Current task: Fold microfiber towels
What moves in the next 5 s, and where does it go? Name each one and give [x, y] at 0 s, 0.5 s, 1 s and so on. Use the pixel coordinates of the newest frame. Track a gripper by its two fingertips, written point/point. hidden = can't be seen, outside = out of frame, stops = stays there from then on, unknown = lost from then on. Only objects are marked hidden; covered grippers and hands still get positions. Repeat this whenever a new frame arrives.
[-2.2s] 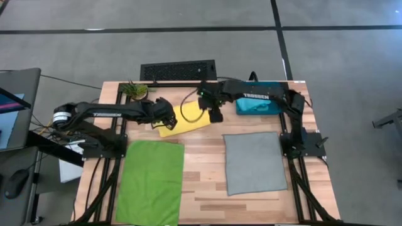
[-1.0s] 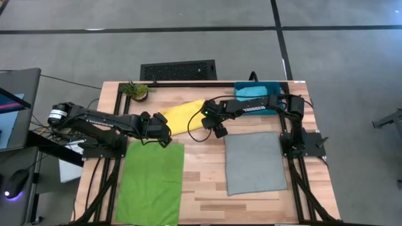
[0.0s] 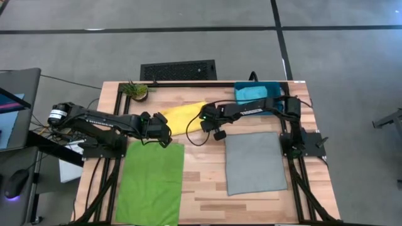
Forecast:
yellow microfiber towel: [183, 119] [181, 119] [179, 120] [178, 121] [177, 122] [178, 123] [180, 124] [180, 125] [179, 126] stops
robot's left gripper: [161, 126]/[166, 131] [161, 126]/[166, 131] [163, 130]/[167, 135] [164, 134]/[167, 139] [163, 137]/[167, 142] [167, 135]/[170, 140] [171, 137]/[174, 142] [169, 136]/[172, 141] [168, 137]/[171, 142] [159, 129]/[163, 133] [157, 125]/[161, 129]
robot's right gripper: [210, 124]/[210, 123] [209, 118]/[209, 117] [202, 114]/[202, 114] [199, 114]/[199, 113] [193, 108]/[192, 108] [183, 114]/[183, 114] [187, 109]/[187, 108] [186, 106]/[186, 105] [183, 113]/[183, 113] [177, 123]/[177, 123] [178, 126]/[177, 125]

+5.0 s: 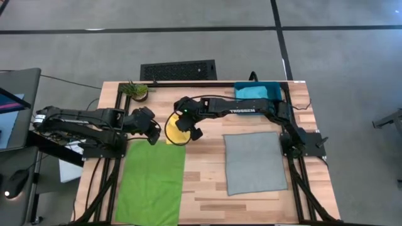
robot's left gripper: [157, 125]/[161, 129] [157, 125]/[161, 129] [156, 125]/[160, 130] [156, 127]/[160, 131] [165, 124]/[169, 126] [169, 124]/[173, 128] [170, 127]/[174, 131] [171, 129]/[172, 130] [171, 124]/[172, 125] [171, 117]/[171, 117] [171, 111]/[171, 113]
robot's right gripper: [178, 126]/[177, 125] [179, 131]/[176, 127] [180, 131]/[176, 122] [193, 124]/[192, 116] [194, 125]/[193, 116] stops

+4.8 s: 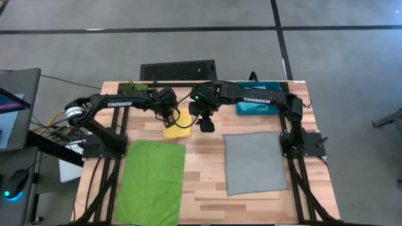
robot's left gripper: [172, 114]/[172, 114] [170, 109]/[172, 114] [164, 111]/[168, 116] [158, 112]/[162, 117] [156, 117]/[159, 122] stops
robot's right gripper: [197, 125]/[195, 116] [196, 125]/[195, 116] [202, 122]/[202, 114] [189, 118]/[193, 113] [193, 134]/[189, 126] [190, 134]/[185, 127] [192, 131]/[187, 125] [187, 130]/[182, 124] [185, 130]/[185, 129] stops

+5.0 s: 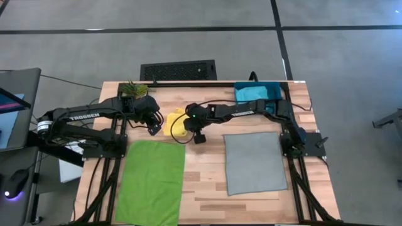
yellow microfiber towel: [177, 122] [182, 118] [195, 108] [221, 92] [246, 86] [252, 82] [249, 78] [248, 80] [247, 90] [247, 94] [247, 96]
robot's left gripper: [155, 116]/[159, 121] [155, 116]/[159, 121] [157, 116]/[160, 121] [164, 111]/[168, 116] [168, 110]/[171, 115] [177, 109]/[179, 115] stops
robot's right gripper: [187, 129]/[187, 129] [187, 118]/[187, 118] [199, 101]/[199, 101] [227, 87]/[227, 87] [255, 77]/[255, 77] [257, 74]/[258, 74] [254, 71]/[254, 71] [252, 77]/[252, 77] [251, 90]/[251, 90] [249, 101]/[249, 101] [250, 102]/[250, 100]

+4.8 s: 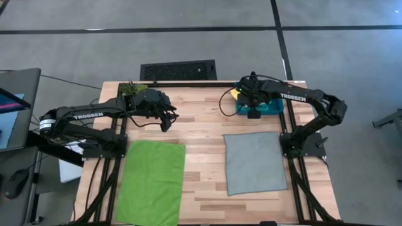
gray microfiber towel: [255, 163] [255, 163] [255, 163] [255, 163] [255, 163] [255, 163] [249, 159] [243, 155] [232, 148] stops
robot's left gripper: [177, 109]/[179, 115] [177, 109]/[179, 115] [176, 109]/[178, 115] [176, 110]/[179, 116] [182, 117]/[184, 123] [183, 124]/[185, 130] [181, 133]/[183, 140] [180, 135]/[182, 141] [180, 132]/[182, 138] [179, 132]/[181, 138] [188, 140]/[189, 146]
robot's right gripper: [250, 102]/[250, 101] [250, 103]/[250, 100] [250, 105]/[251, 95] [249, 102]/[253, 91] [259, 129]/[260, 118] [255, 151]/[253, 141] [242, 156]/[241, 146] [232, 149]/[231, 140] [211, 133]/[211, 123] [233, 142]/[230, 132] [256, 164]/[253, 154]

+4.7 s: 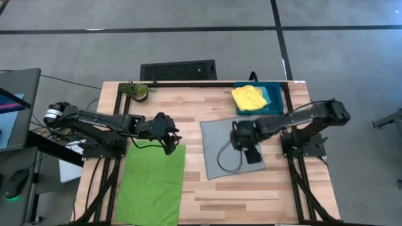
gray microfiber towel: [232, 148] [232, 148] [232, 148] [232, 148] [232, 148] [232, 147] [231, 147] [228, 145] [226, 143] [224, 140] [224, 140]
robot's left gripper: [179, 131]/[182, 137] [195, 142]/[196, 149] [209, 151]/[211, 158] [208, 154]/[210, 161] [208, 154]/[210, 161] [208, 154]/[210, 161] [206, 156]/[209, 162] [207, 160]/[208, 167] [211, 165]/[212, 172] [210, 164]/[212, 171] [209, 168]/[211, 174]
robot's right gripper: [245, 153]/[243, 142] [262, 166]/[259, 155] [264, 171]/[261, 160] [264, 171]/[261, 160] [263, 169]/[260, 161] [258, 165]/[258, 165] [255, 163]/[255, 163] [247, 152]/[247, 152] [243, 136]/[243, 136] [242, 130]/[242, 130] [242, 128]/[242, 128]

